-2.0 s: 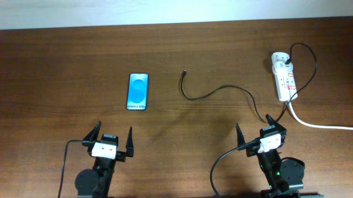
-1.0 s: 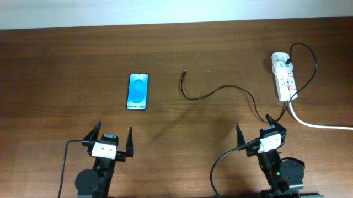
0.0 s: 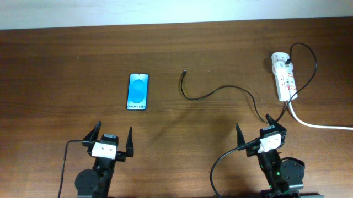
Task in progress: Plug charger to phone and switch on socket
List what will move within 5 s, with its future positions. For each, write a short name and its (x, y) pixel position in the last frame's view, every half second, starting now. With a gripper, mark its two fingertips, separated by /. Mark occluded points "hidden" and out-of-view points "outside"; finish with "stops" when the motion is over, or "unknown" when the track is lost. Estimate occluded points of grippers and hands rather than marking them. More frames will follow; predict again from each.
blue-screen smartphone: (137, 91) (137, 91) (137, 91) (137, 91) (137, 91) (137, 91) (137, 91) (138, 91) (138, 89) (138, 77) (144, 66)
robot's left gripper: (100, 123)/(130, 128) (99, 123)/(129, 127) (104, 83)/(133, 90) (115, 57)/(141, 62) (125, 85)/(150, 84) (127, 92)/(151, 92) (128, 89)/(151, 89) (126, 88)/(149, 88) (130, 92)/(148, 91) (128, 68)/(147, 67) (136, 60)/(155, 60)

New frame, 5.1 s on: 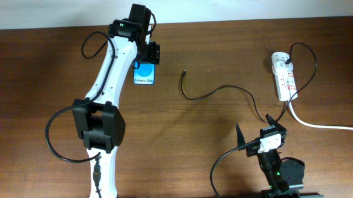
blue-screen smartphone: (145, 64) (143, 66) (140, 68) (137, 68) (118, 71) (123, 69) (129, 67) (133, 67) (136, 69) (170, 58) (189, 54)
robot's left gripper: (136, 60)/(155, 60) (137, 62)/(156, 62) (141, 71)/(160, 66) (132, 73)/(143, 56) (111, 80)/(119, 61) (112, 83)/(120, 64) (126, 78)/(133, 58) (131, 77)/(137, 55) (135, 79)/(142, 58) (133, 70)/(146, 47) (141, 56)/(153, 44)
robot's right gripper: (238, 124)/(266, 115) (238, 124)/(266, 115) (238, 123)/(266, 116) (239, 95)/(265, 98) (188, 64)/(197, 70) (182, 76)/(190, 80) (185, 55)/(194, 61) (145, 67)/(159, 71) (144, 70)/(144, 70) (169, 62)/(170, 62) (222, 78)/(222, 78)

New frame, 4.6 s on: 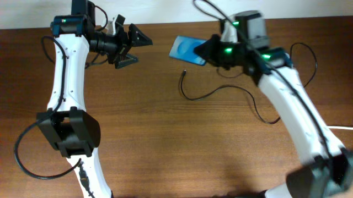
blue-screen smartphone: (191, 51) (189, 55) (186, 56) (181, 47) (169, 47) (150, 57) (139, 64) (149, 54) (155, 45) stops
black charger cable: (253, 91) (253, 91) (253, 91) (253, 91) (253, 91) (253, 91) (252, 91) (253, 89) (247, 94) (240, 96) (240, 96)
robot's left gripper: (139, 59)/(152, 42) (146, 55)/(157, 43) (168, 48)/(177, 33) (174, 41)/(177, 36) (177, 37)/(177, 37) (137, 59)/(137, 59) (137, 60)/(137, 60) (145, 53)/(145, 53) (153, 38)/(153, 38) stops
robot's right gripper: (198, 52)/(198, 52) (223, 68)/(223, 69) (189, 53)/(189, 53) (181, 48)/(181, 49) (177, 45)/(175, 56) (199, 67)/(213, 76) (179, 75)/(186, 78) (180, 75)/(181, 76) (173, 93)/(173, 93) (163, 86)/(163, 86) (159, 89)/(160, 89)

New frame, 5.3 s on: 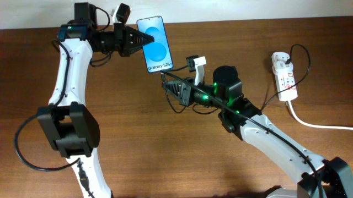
blue-screen smartphone: (155, 45) (157, 45) (160, 46) (159, 54) (156, 64) (156, 74) (156, 84) (156, 87) stops
robot's left gripper: (152, 38)/(152, 38) (152, 39)/(152, 39) (159, 41)/(159, 41) (160, 41)/(160, 41) (155, 60)/(155, 60) (159, 79)/(159, 79) (148, 85)/(157, 82) (137, 86)/(149, 83) (112, 44)/(130, 44) (106, 46)/(135, 45) (106, 46)/(135, 45)
robot's right gripper: (164, 84)/(164, 84) (164, 84)/(164, 84) (168, 84)/(169, 84) (169, 82)/(169, 82) (182, 79)/(193, 80) (184, 89)/(200, 91) (185, 93)/(201, 95) (185, 96)/(202, 98) (201, 100)/(219, 102) (315, 76)/(340, 93) (332, 71)/(347, 88)

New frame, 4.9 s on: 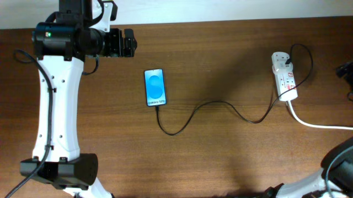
robot's left gripper: (106, 46)/(135, 45) (106, 46)/(135, 45) (106, 46)/(135, 45) (106, 46)/(135, 45) (106, 46)/(135, 45) (106, 46)/(135, 45) (106, 46)/(135, 45) (106, 46)/(135, 45) (106, 46)/(135, 45) (106, 46)/(135, 45) (96, 59)/(128, 65)
robot's right gripper: (338, 69)/outside (299, 73)/(314, 88) (294, 73)/(310, 87) (290, 73)/(308, 85) (289, 75)/(307, 87) (312, 79)/(329, 96) (300, 71)/(333, 78) (266, 104)/(303, 94) (241, 121)/(270, 114) stops

